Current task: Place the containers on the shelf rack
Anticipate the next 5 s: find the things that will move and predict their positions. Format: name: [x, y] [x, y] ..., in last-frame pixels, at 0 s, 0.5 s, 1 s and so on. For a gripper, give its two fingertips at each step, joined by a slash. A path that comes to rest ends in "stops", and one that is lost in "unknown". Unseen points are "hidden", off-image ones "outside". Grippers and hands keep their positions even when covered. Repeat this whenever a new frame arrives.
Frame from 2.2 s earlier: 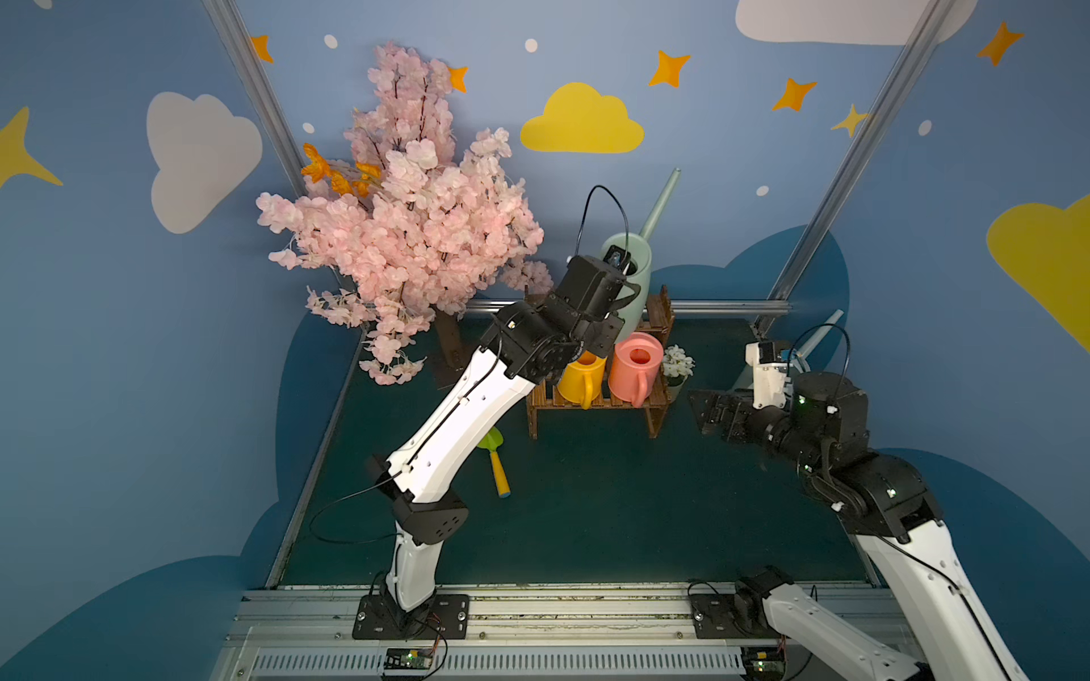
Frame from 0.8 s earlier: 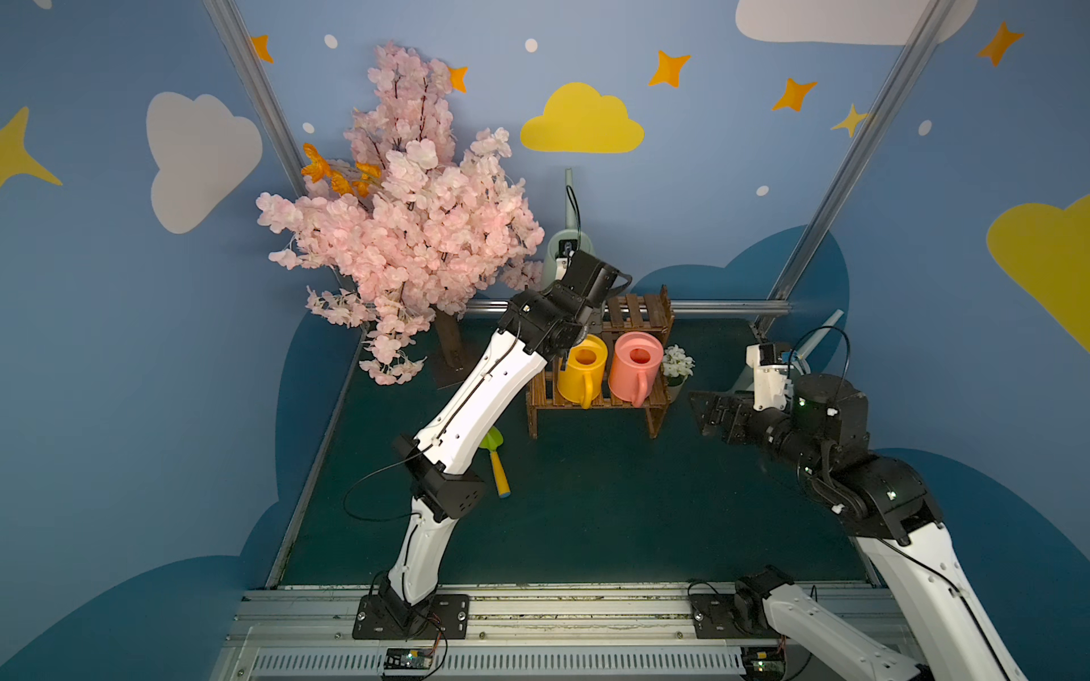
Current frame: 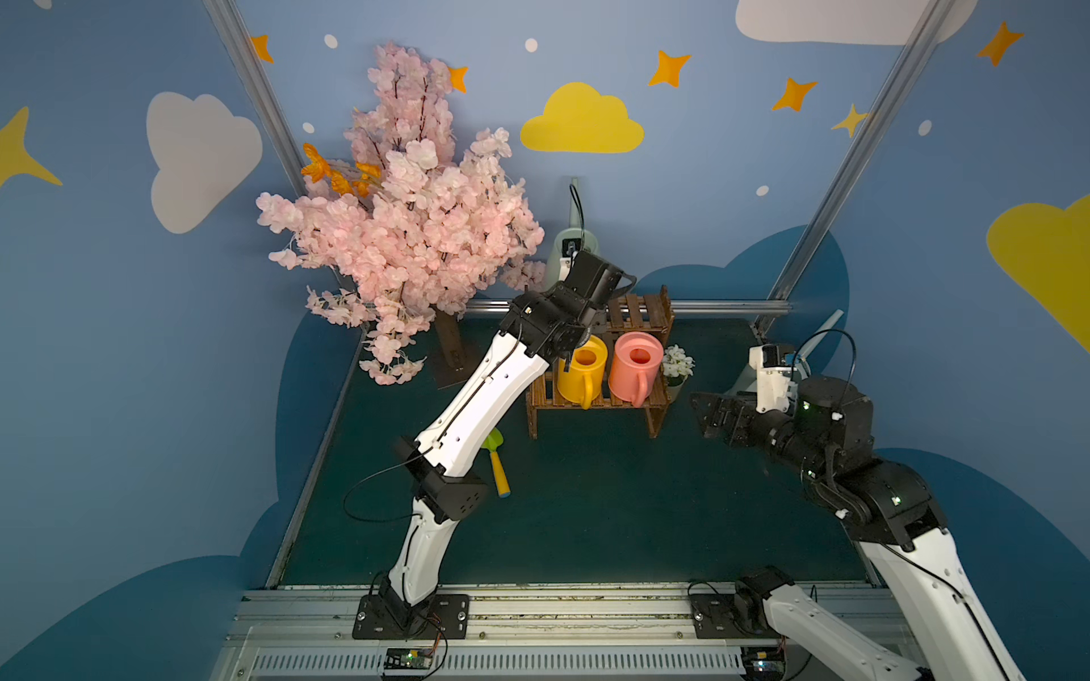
large pale blue watering can: [765, 388] [765, 388] [765, 388] [765, 388] [765, 388] [765, 387] [767, 379] [777, 361] [766, 322] [720, 263] [671, 263]
robot's left gripper: [566, 304]/[585, 304] [567, 309]/[593, 309] [541, 312]/[579, 312] [514, 357]/[562, 382] [575, 386]/[600, 433] [572, 388]/[597, 430] [553, 386]/[582, 423] [535, 376]/[567, 405] [511, 368]/[545, 387] stops
robot's right gripper: [692, 394]/[736, 395] [694, 395]/[737, 395] [702, 393]/[749, 396] [734, 390]/[784, 408] [746, 403]/[794, 421] [735, 391]/[777, 405] [746, 397]/[754, 400] [760, 398]/[769, 401] [775, 360]/[784, 364] [723, 306]/[731, 307] [679, 300]/[687, 301]

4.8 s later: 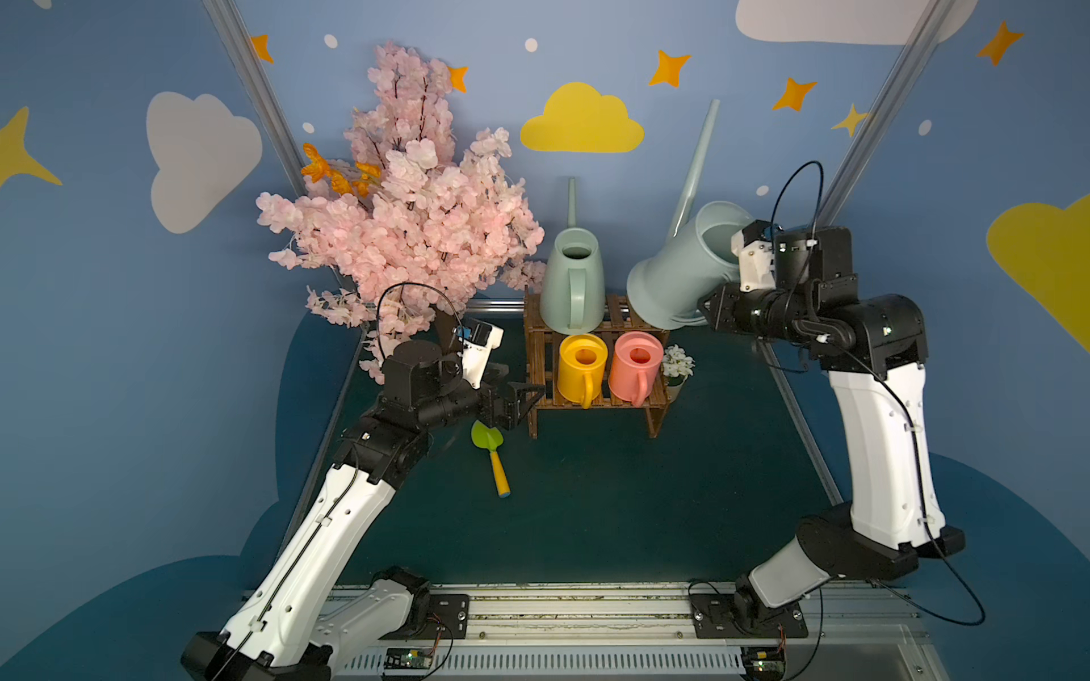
large pale blue watering can: [688, 260] [656, 266] [650, 266] stops
robot's left gripper: [508, 368]/[543, 388] [507, 369]/[541, 388] [506, 371]/[541, 391] [506, 371]/[541, 391] [506, 371]/[541, 391] [507, 371]/[542, 390] [508, 373]/[543, 391] [511, 373]/[544, 391] [511, 376]/[545, 394] [511, 376]/[545, 393] [529, 351]/[561, 364]
robot's right gripper: [700, 302]/[709, 303] [671, 303]/[679, 303] [666, 303]/[674, 303] [661, 304]/[670, 303] stops

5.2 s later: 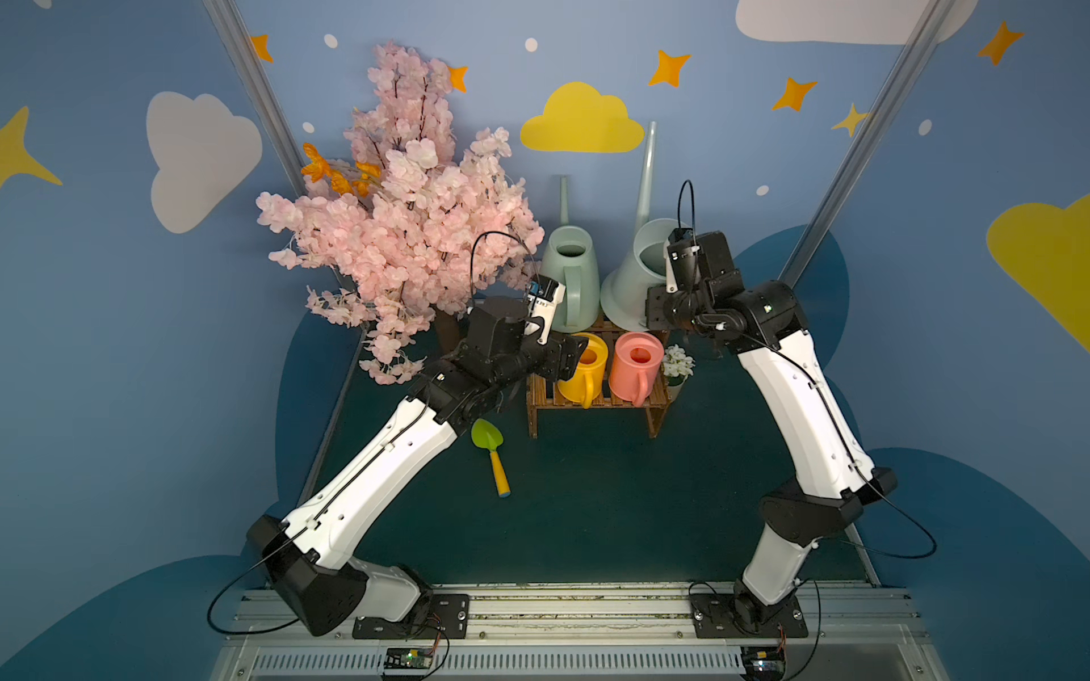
robot's left gripper: [550, 327]/[584, 340] [570, 311]/[594, 320] [573, 309]/[582, 312] [570, 310]/[580, 313] [562, 314]/[575, 318] [557, 316]/[571, 319] stops
robot's right gripper: [656, 303]/[665, 303] [655, 303]/[665, 303] [654, 306]/[663, 306] [653, 306]/[667, 306] [650, 307]/[666, 307] [640, 306]/[657, 305] [649, 305]/[676, 304] [649, 300]/[681, 298] [626, 301]/[655, 296] [620, 304]/[650, 299] [614, 306]/[645, 301]

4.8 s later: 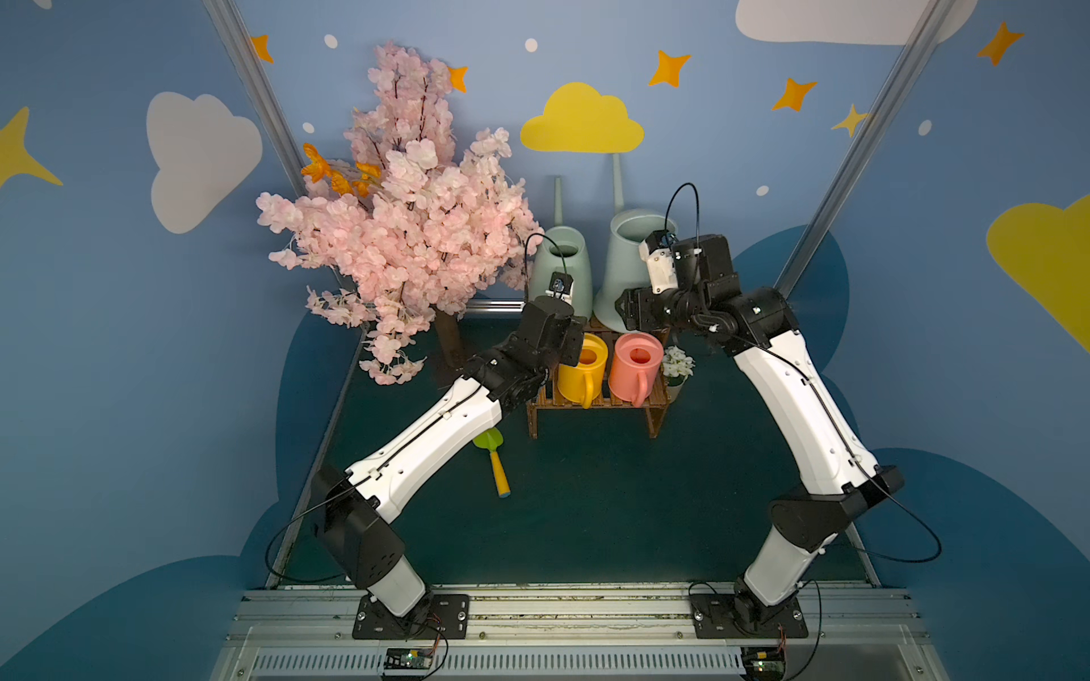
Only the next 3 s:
robot's left gripper: [554, 319]/[573, 324] [550, 319]/[572, 324] [532, 330]/[567, 341] [451, 391]/[497, 403] [418, 428]/[461, 431] [435, 421]/[474, 427] [435, 410]/[474, 415]
robot's right gripper: [616, 305]/[646, 300] [618, 305]/[651, 299] [647, 311]/[689, 305] [725, 372]/[774, 381] [725, 414]/[769, 425] [711, 419]/[752, 425] [707, 413]/[748, 418]

